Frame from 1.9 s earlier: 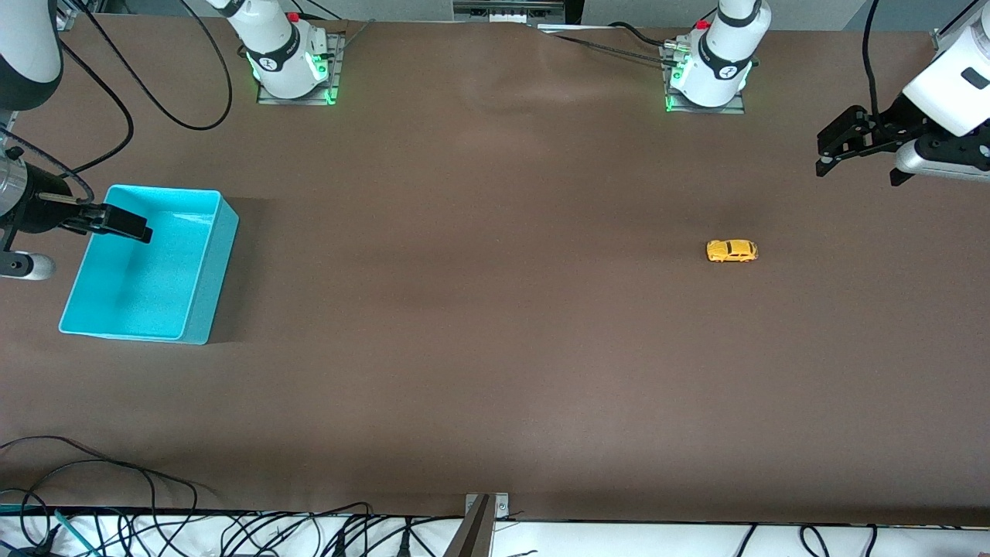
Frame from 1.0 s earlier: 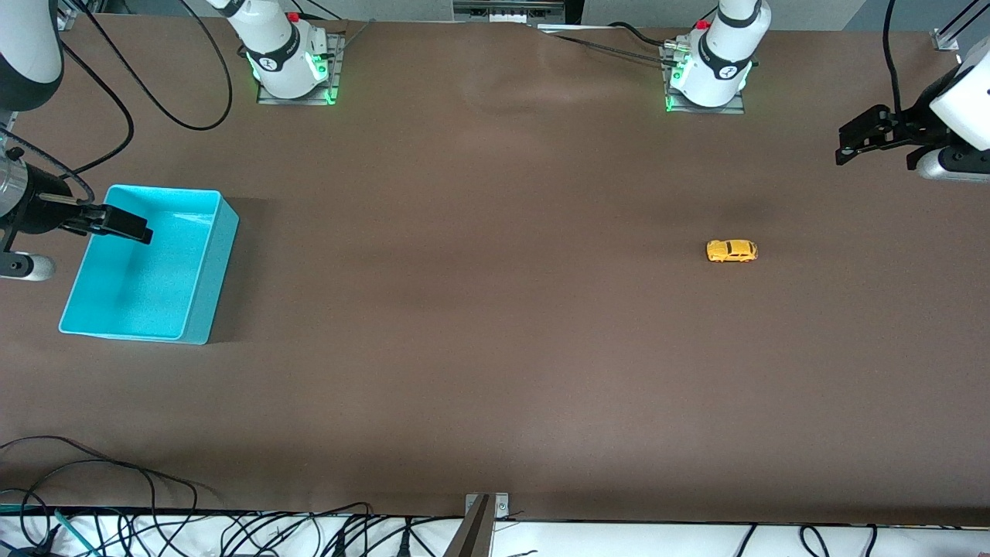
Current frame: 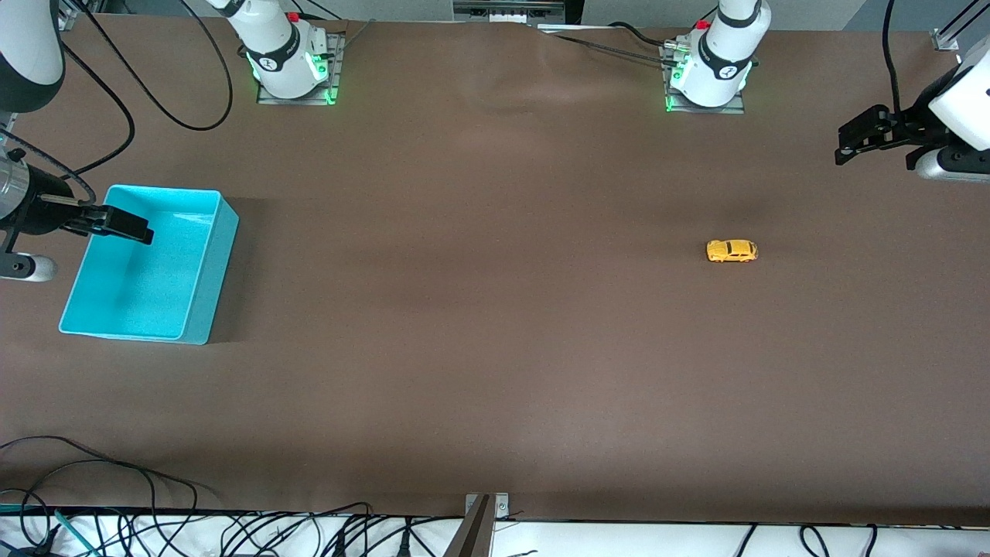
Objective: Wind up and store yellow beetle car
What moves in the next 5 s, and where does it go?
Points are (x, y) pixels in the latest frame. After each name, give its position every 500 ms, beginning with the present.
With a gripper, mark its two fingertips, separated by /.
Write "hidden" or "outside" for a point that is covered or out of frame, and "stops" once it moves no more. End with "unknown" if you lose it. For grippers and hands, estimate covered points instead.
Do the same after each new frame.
robot's left gripper: (840, 158)/(905, 162) (840, 158)/(905, 162) (840, 158)/(905, 162) (839, 157)/(904, 162) (839, 157)/(904, 162) (843, 158)/(909, 162) (850, 158)/(916, 162) (862, 164)/(927, 164) (848, 191)/(908, 190) (837, 214)/(895, 208) (834, 237)/(885, 222)

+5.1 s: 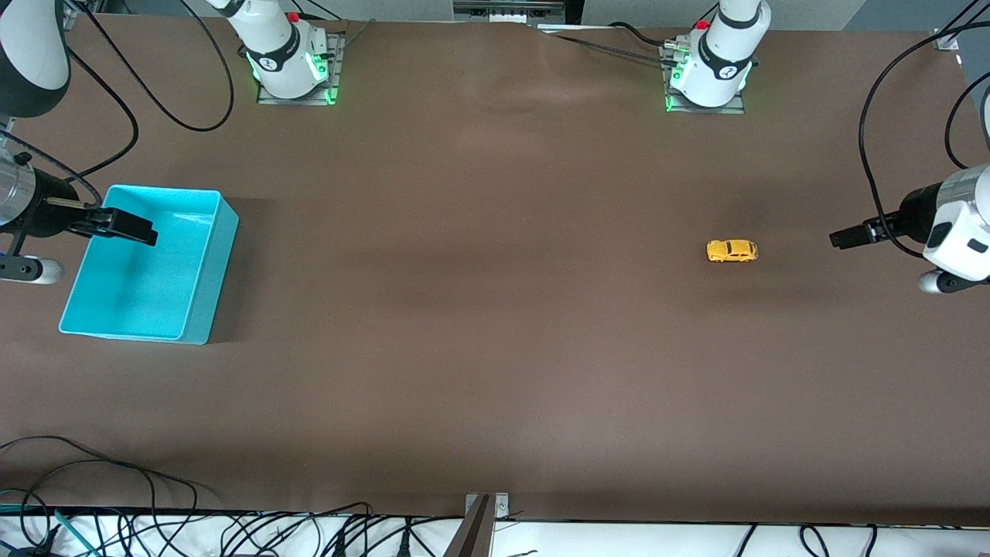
yellow beetle toy car: (732, 251) (732, 251) (732, 251) (732, 251) (732, 251) (732, 251) (732, 251) (732, 251) (734, 251) (744, 252) (772, 257)
robot's left gripper: (835, 239)/(884, 222) (804, 268)/(837, 234) (773, 284)/(784, 243) (755, 278)/(756, 237) (740, 265)/(741, 226) (736, 271)/(734, 234) (733, 265)/(732, 231) (732, 259)/(731, 241) (734, 259)/(732, 241) (741, 259)/(738, 241) (770, 265)/(768, 247)

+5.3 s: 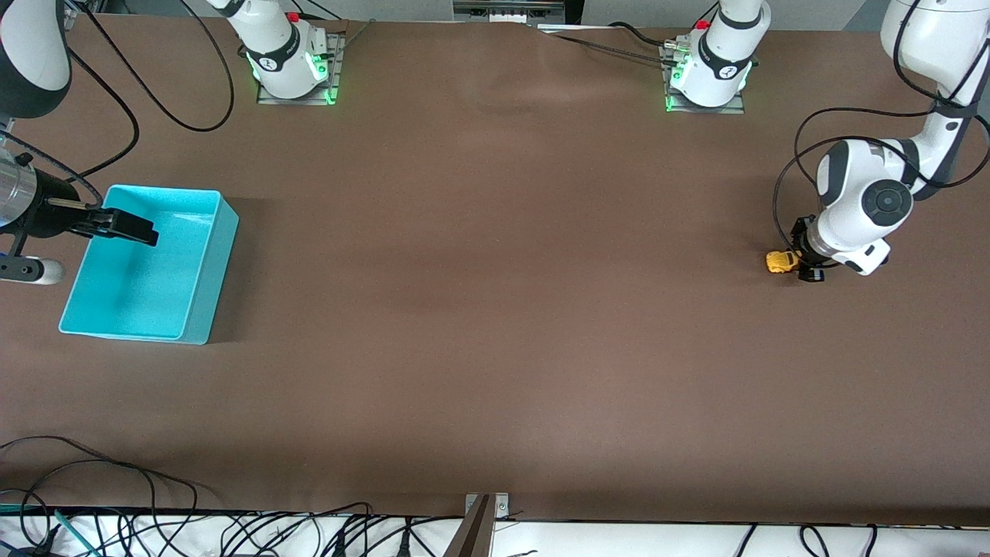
yellow beetle toy car: (790, 261) (764, 264) (738, 266) (686, 269) (527, 280) (378, 292) (297, 299) (268, 302) stops
robot's left gripper: (794, 270)/(791, 252) (804, 271)/(800, 253) (801, 285)/(795, 254) (809, 294)/(801, 257) (831, 295)/(821, 255) (846, 282)/(843, 239) (867, 247)/(890, 205) (856, 223)/(902, 196) (847, 187)/(904, 172) (830, 213)/(887, 201) (834, 208)/(891, 197)
robot's right gripper: (96, 232)/(152, 239) (96, 232)/(152, 239) (96, 232)/(152, 239) (96, 232)/(152, 239) (94, 232)/(150, 239) (91, 233)/(147, 240) (116, 257)/(169, 240) (151, 295)/(184, 253) (189, 309)/(204, 263) (237, 312)/(244, 269) (251, 314)/(252, 274)

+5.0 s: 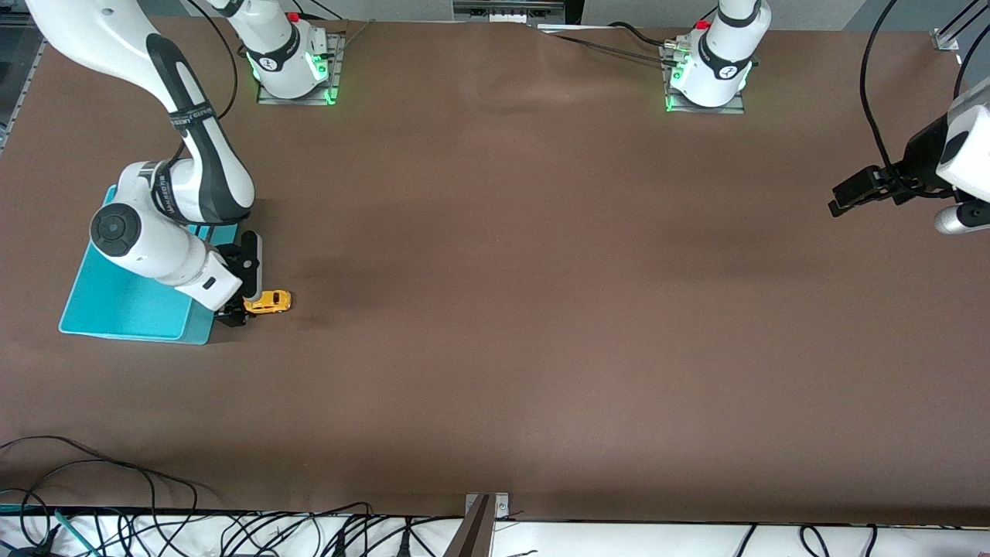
yellow beetle toy car: (265, 302) (265, 302) (265, 302) (265, 302) (260, 304) (239, 298) (200, 281) (159, 271) (158, 263) stops
robot's left gripper: (834, 209)/(892, 198) (842, 177)/(904, 170) (825, 182)/(886, 177) (815, 180)/(877, 176) (818, 181)/(880, 177) stops
robot's right gripper: (250, 314)/(251, 273) (257, 314)/(256, 275) (260, 315)/(260, 276) (259, 314)/(260, 280) (260, 310)/(260, 292) (238, 307)/(239, 287) (164, 289)/(169, 268) (142, 278)/(148, 259) (155, 270)/(160, 252) stops

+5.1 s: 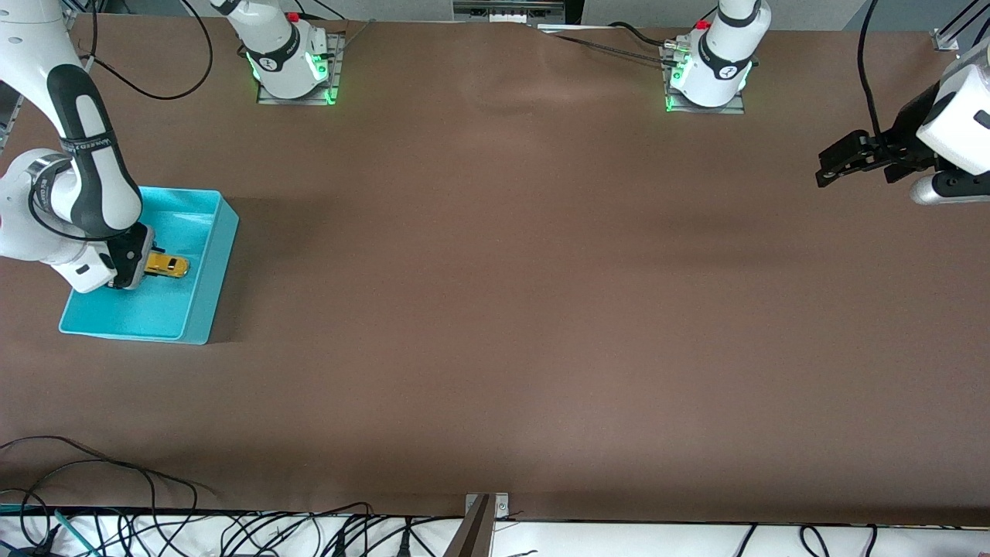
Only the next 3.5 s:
robot's right gripper: (155, 272)/(161, 251) (148, 284)/(159, 250) (95, 293)/(120, 251) (51, 281)/(101, 258) (64, 250)/(116, 251) (29, 213)/(88, 216) (18, 195)/(85, 198) (22, 201)/(87, 204)

